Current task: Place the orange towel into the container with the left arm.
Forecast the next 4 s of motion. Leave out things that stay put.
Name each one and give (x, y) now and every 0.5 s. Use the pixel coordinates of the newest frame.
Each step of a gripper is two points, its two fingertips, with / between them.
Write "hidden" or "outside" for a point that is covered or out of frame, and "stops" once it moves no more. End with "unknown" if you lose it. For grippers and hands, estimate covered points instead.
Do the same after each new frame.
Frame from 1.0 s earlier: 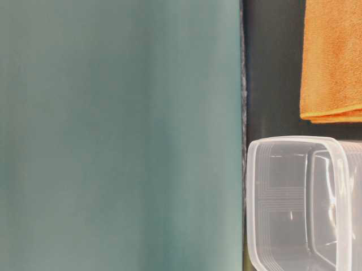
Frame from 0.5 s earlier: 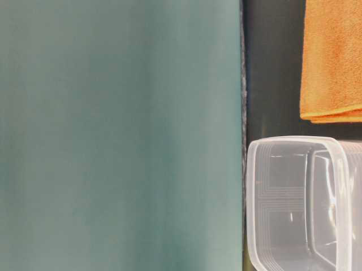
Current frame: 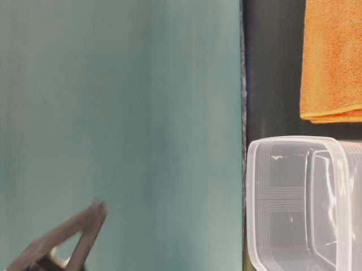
orange towel: (337, 56) (337, 56) (337, 56) (337, 56) (293, 52) (199, 104) (196, 211) (228, 219) (245, 218)
black robot gripper: (99, 202)/(105, 208) (183, 93)/(186, 101) outside outside outside (175, 84)/(175, 91) (174, 202)/(175, 208) (207, 209)/(209, 216) (225, 209)/(226, 216)

